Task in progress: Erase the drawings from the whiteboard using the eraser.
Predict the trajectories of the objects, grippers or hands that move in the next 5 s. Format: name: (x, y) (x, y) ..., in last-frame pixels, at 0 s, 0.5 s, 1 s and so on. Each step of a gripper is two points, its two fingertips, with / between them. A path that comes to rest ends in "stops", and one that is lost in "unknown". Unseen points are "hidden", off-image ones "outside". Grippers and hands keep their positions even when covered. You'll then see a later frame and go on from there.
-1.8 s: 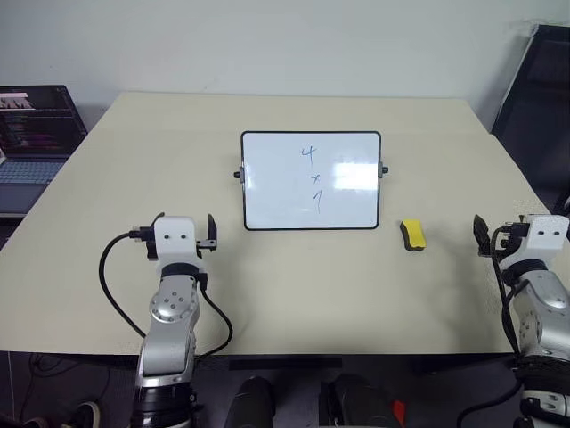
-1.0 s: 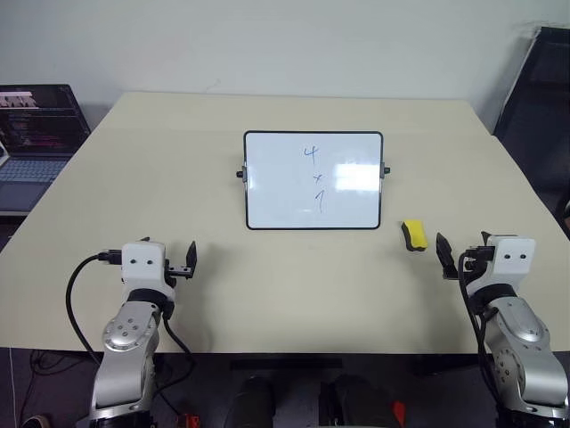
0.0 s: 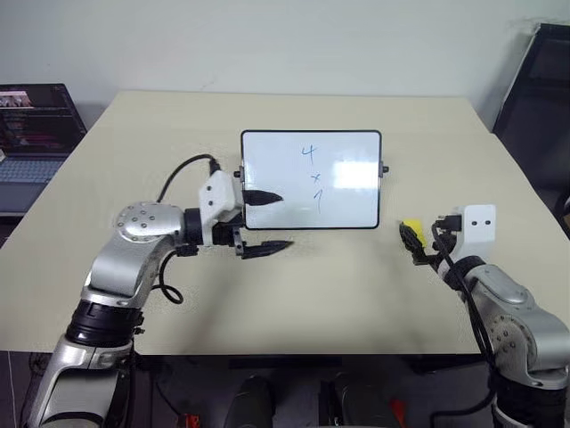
yellow and black eraser: (413, 235) (413, 235) (413, 235) (413, 234) (409, 220) (357, 167) (320, 148) (303, 148) (308, 149) (312, 150) (298, 154)
left gripper: (284, 199)/(295, 242) (299, 198)/(308, 239) (309, 199)/(315, 240) (307, 202)/(312, 243) (278, 190)/(295, 225) (258, 163)/(284, 193) (254, 159)/(281, 188) (252, 163)/(279, 192) (250, 165)/(276, 193) stops
right gripper: (400, 223)/(439, 217) (399, 219)/(434, 213) (398, 221)/(428, 216) (399, 224)/(422, 220) (394, 212)/(416, 208) (341, 163)/(362, 154) (309, 149)/(326, 138) (294, 152)/(310, 140) (299, 152)/(316, 140) (303, 152)/(320, 141) (289, 157)/(306, 145)

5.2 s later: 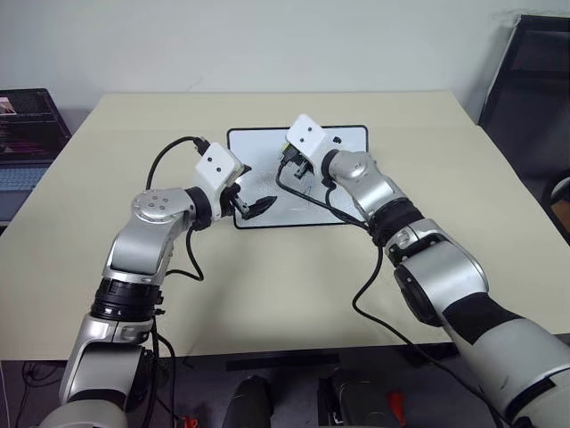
yellow and black eraser: (292, 155) (303, 158) (316, 161) (304, 160) (292, 157) (299, 159) (310, 162) (320, 137) (329, 155) (328, 166) (316, 165)
left gripper: (252, 168)/(278, 197) (252, 167)/(278, 196) (252, 167)/(278, 196) (251, 169)/(277, 198) (250, 172)/(276, 200) (249, 173)/(276, 201) (254, 173)/(280, 201) (253, 172)/(278, 200) (245, 175)/(272, 202) stops
right gripper: (283, 159)/(300, 146) (293, 161)/(310, 149) (307, 165)/(323, 152) (295, 163)/(312, 150) (282, 161)/(299, 148) (289, 163)/(306, 149) (300, 166)/(317, 153) (304, 138)/(325, 125) (312, 154)/(333, 142) (313, 166)/(333, 154) (303, 166)/(322, 154)

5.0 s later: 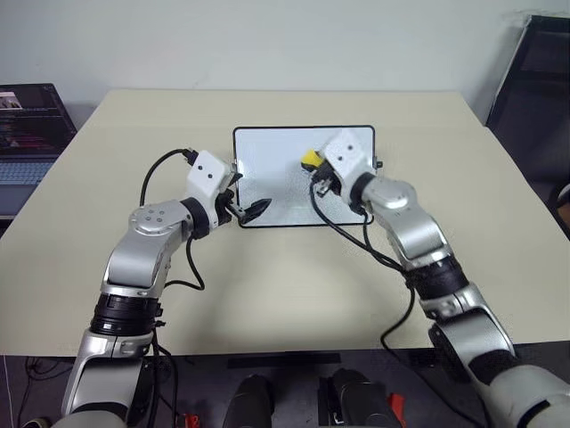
yellow and black eraser: (316, 165) (308, 170) (311, 179) (319, 174) (316, 180) (314, 179) (307, 165) (305, 181) (322, 185) (345, 197) (362, 225)
left gripper: (243, 175)/(272, 199) (248, 186)/(275, 211) (253, 194)/(279, 220) (259, 199)/(281, 226) (260, 199)/(282, 226) (260, 199)/(283, 226) (261, 198)/(284, 226) (262, 199)/(285, 227) (264, 201)/(286, 229) (248, 199)/(273, 224) (238, 203)/(265, 228)
right gripper: (303, 166)/(322, 154) (299, 173)/(314, 160) (301, 182)/(316, 169) (309, 177)/(325, 164) (306, 184)/(322, 170) (305, 183)/(321, 169) (297, 168)/(313, 155) (295, 184)/(310, 170) (313, 187)/(329, 176) (329, 198)/(349, 187) (344, 224)/(363, 213)

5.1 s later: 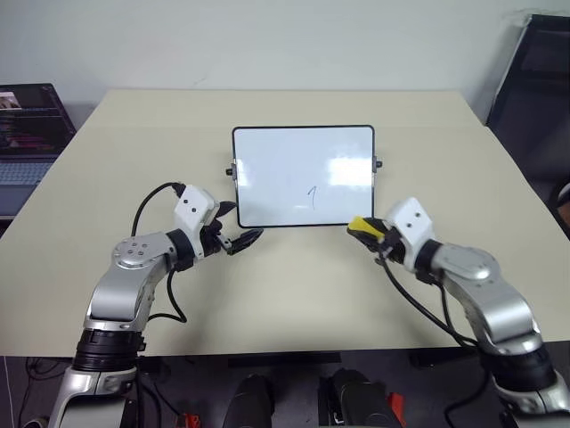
yellow and black eraser: (365, 231) (342, 208) (330, 198) (322, 194) (323, 208) (324, 222) (327, 193) (329, 201) (366, 203) (411, 236) (409, 237)
left gripper: (237, 204)/(264, 229) (243, 207)/(268, 233) (246, 207)/(271, 233) (249, 207)/(273, 234) (251, 209)/(274, 236) (252, 211)/(274, 239) (254, 212)/(277, 240) (256, 213)/(278, 242) (278, 213)/(296, 247) (323, 216)/(330, 256) (354, 224)/(354, 266)
right gripper: (347, 230)/(365, 218) (328, 209)/(345, 197) (319, 200)/(335, 188) (313, 197)/(328, 184) (314, 212)/(328, 198) (315, 226)/(329, 211) (317, 197)/(332, 183) (318, 204)/(334, 191) (353, 200)/(373, 192) (399, 228)/(420, 225) (398, 228)/(419, 226)

